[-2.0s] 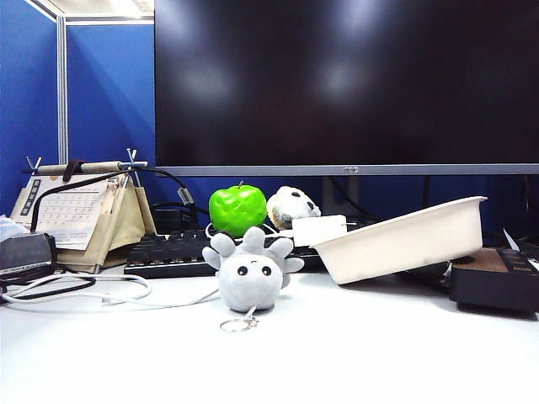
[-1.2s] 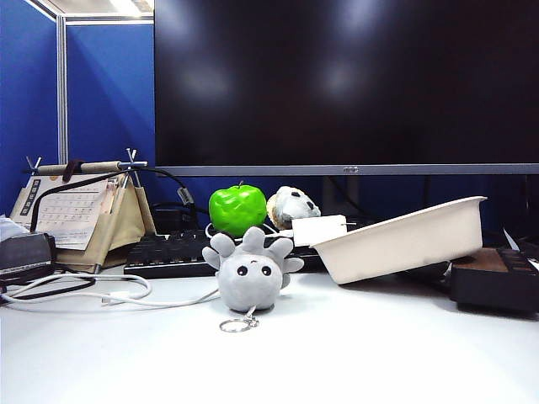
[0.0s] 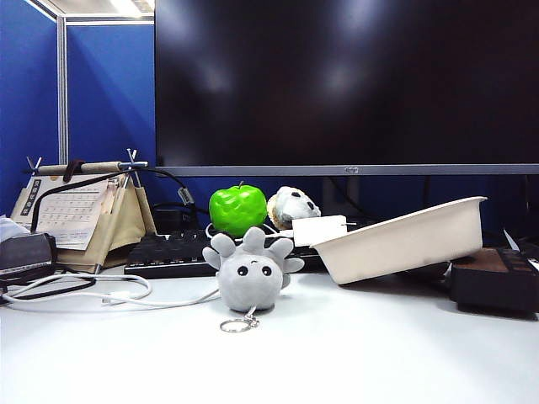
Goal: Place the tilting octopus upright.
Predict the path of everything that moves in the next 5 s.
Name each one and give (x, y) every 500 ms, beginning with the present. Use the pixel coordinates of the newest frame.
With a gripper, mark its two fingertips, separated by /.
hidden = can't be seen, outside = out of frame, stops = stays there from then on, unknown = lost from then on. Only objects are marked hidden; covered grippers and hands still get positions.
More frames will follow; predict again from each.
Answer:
robot's left gripper: outside outside (161, 44)/(161, 44) (191, 160)/(191, 160) (206, 173)/(214, 169) (207, 199)/(216, 194) (229, 244)/(246, 239) (239, 218)/(260, 214) (233, 220)/(268, 213) (230, 225)/(252, 233) (242, 215)/(253, 234)
robot's right gripper: outside outside (404, 48)/(404, 48) (378, 162)/(378, 162) (358, 185)/(358, 185) (354, 181)/(354, 181) (348, 175)/(348, 175) stops

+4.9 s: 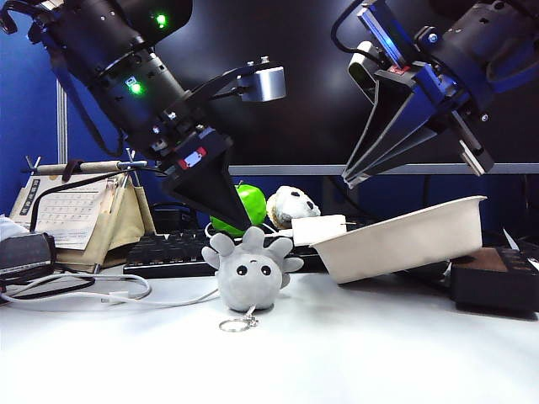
gray octopus plush keychain: (251, 272) (251, 272) (251, 272) (250, 275) (244, 274) (234, 238) (252, 212) (295, 200) (316, 219) (325, 230) (365, 217)
robot's left gripper: (241, 212)/(253, 230) (244, 239)/(251, 260) (255, 241)/(260, 257) (260, 251)/(264, 263) (257, 269)/(258, 269) (242, 234)/(243, 235) (271, 193)/(272, 192) (300, 176)/(301, 175) (324, 199)/(325, 198) (328, 197)/(329, 195) (374, 178)/(375, 175)
robot's right gripper: (347, 177)/(347, 177) (347, 177)/(347, 177) (346, 178)/(346, 178) (355, 204)/(355, 204) (354, 203)/(354, 203) (350, 198)/(350, 198) (350, 169)/(350, 169) (372, 144)/(372, 144) (385, 153)/(385, 153) (392, 157)/(392, 157) (393, 157)/(393, 157)

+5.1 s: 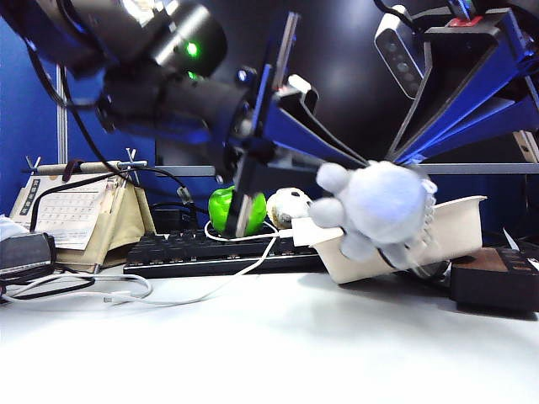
gray octopus plush keychain: (375, 213) (375, 251) (368, 261) (364, 267) (362, 275) (359, 296) (365, 293) (361, 296) (343, 293) (338, 293) (337, 293)
robot's left gripper: (378, 183)/(379, 180) (377, 225)/(378, 222) (368, 240)/(369, 238) (368, 241)/(369, 239) (366, 246)/(367, 244) (363, 273)/(364, 271) (359, 277)/(369, 261) (350, 289)/(371, 256) (318, 286)/(338, 255) (305, 291)/(325, 261) (302, 290)/(322, 261)
robot's right gripper: (393, 157)/(393, 157) (393, 158)/(394, 158) (397, 161)/(397, 161) (453, 206)/(453, 206) (454, 207)/(454, 207) (462, 210)/(462, 210) stops

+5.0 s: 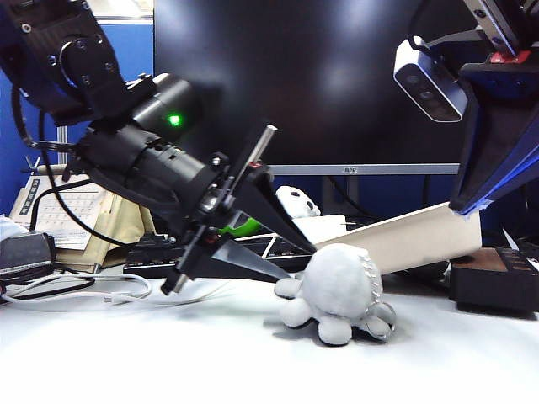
gray octopus plush keychain: (337, 293) (325, 297) stops
robot's left gripper: (299, 290)/(318, 261) (290, 275)/(307, 245) (291, 117)/(302, 81) outside outside outside outside outside outside outside outside
robot's right gripper: (461, 208)/(461, 208) (459, 207)/(459, 207) (449, 202)/(449, 202) (416, 53)/(416, 53) outside stops

